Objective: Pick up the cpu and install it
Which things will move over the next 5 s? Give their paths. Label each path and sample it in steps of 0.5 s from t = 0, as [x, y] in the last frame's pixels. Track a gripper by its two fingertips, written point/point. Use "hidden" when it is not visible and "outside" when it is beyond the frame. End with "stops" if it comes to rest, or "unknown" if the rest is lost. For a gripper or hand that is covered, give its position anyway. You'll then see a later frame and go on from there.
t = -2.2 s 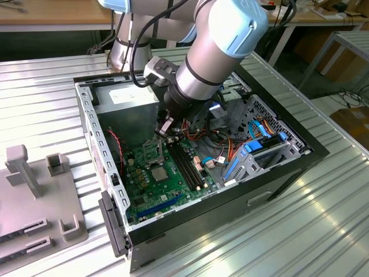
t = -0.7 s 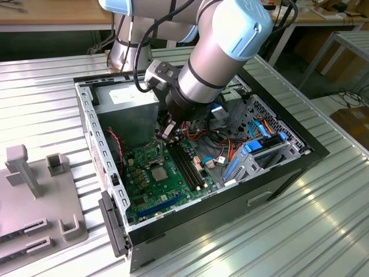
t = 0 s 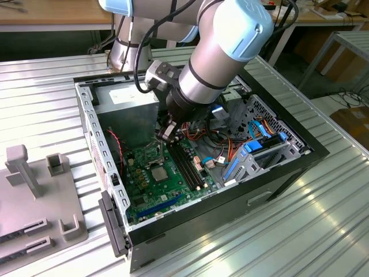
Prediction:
metal CPU socket retention frame: [153, 154] [153, 154] [153, 154] [154, 155] [154, 155] [154, 156] [154, 156] [155, 158] [157, 168] [159, 174] [159, 174]
gripper: [161, 137]/[161, 138] [162, 139]/[162, 139] [163, 142]/[163, 142] [164, 142]/[164, 142] [164, 142]/[164, 142] [165, 143]/[164, 143] [165, 144]/[165, 144] stops

